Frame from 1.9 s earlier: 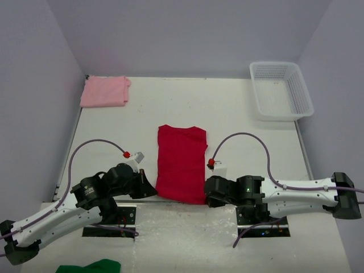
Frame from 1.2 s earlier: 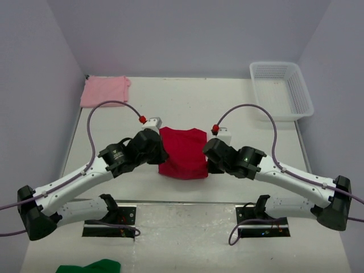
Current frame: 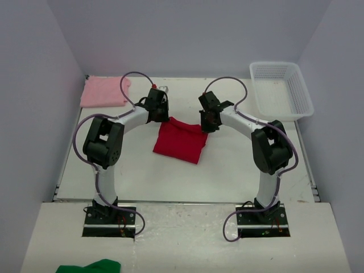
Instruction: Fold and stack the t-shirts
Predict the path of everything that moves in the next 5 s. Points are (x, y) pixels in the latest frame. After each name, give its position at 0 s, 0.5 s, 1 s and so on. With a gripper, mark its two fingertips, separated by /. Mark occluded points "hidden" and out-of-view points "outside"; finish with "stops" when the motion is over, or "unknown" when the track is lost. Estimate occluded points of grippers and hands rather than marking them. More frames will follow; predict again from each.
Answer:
robot's left gripper: (168, 120)/(168, 120) (163, 112)/(166, 112) (184, 125)/(184, 125) (185, 130)/(185, 130) (181, 144)/(181, 144) (176, 152)/(176, 152) (177, 147)/(177, 147) (176, 139)/(176, 139) (171, 141)/(171, 141) (169, 141)/(169, 141) (166, 131)/(166, 131)
robot's right gripper: (205, 133)/(205, 133) (207, 114)/(219, 113) (204, 126)/(204, 126) (199, 128)/(199, 128) (201, 124)/(201, 124) (202, 124)/(202, 124) (208, 115)/(208, 115) (210, 122)/(210, 122) (209, 128)/(209, 128) (209, 129)/(209, 129) (202, 121)/(202, 121)

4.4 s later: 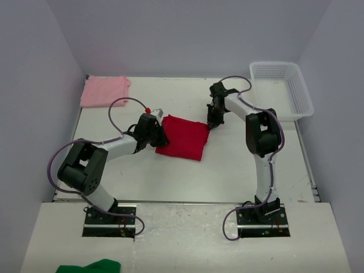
red t-shirt: (183, 138) (182, 138) (182, 138) (182, 139) (184, 139) (185, 140) (185, 140) (184, 139) (184, 139) (188, 139) (194, 138)
robot's left gripper: (169, 142)/(169, 142) (166, 129)/(166, 129) (159, 145)/(159, 145) (161, 146)/(161, 146) (165, 153)/(165, 153) (158, 137)/(165, 137) (150, 141)/(161, 139) (152, 146)/(161, 143) (149, 146)/(159, 142) (161, 140)/(170, 137) (177, 137)/(177, 137)
robot's right gripper: (209, 130)/(209, 130) (205, 115)/(205, 115) (191, 151)/(191, 151) (193, 150)/(193, 150) (197, 147)/(197, 147) (192, 131)/(200, 130) (208, 141)/(223, 136) (213, 155)/(229, 149) (214, 155)/(230, 149) (215, 155)/(230, 150) (218, 157)/(233, 151)

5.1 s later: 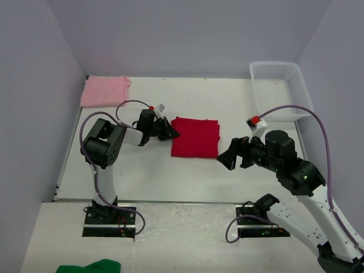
red t-shirt: (195, 138) (191, 138) (174, 124) (156, 100) (141, 86) (130, 82) (125, 78) (124, 77) (122, 74) (117, 73) (112, 81)
robot's left gripper: (178, 136)/(178, 136) (174, 135)/(174, 135) (162, 114)/(162, 114) (149, 85)/(149, 85) (139, 74)/(139, 74) (124, 69)/(124, 69) (122, 65)/(122, 65) (120, 64)/(120, 64) (117, 58)/(117, 58) (113, 60)/(113, 60) (105, 71)/(105, 71)
robot's right gripper: (218, 157)/(233, 151) (217, 160)/(233, 155) (215, 162)/(231, 158) (210, 165)/(226, 161) (207, 165)/(222, 162) (205, 165)/(220, 162) stops

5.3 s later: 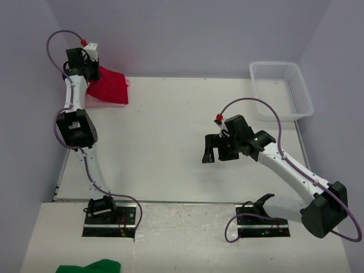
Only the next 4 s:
red t-shirt: (109, 86) (107, 87) (105, 90) (101, 91) (98, 91) (99, 91) (99, 91) stops
robot's left gripper: (100, 75)/(100, 75) (95, 79)/(95, 79) (89, 85)/(90, 85) (71, 82)/(88, 83) (95, 60)/(95, 60) (116, 86)/(116, 86) (122, 93)/(122, 93) (123, 94)/(123, 94) (124, 98)/(124, 98)

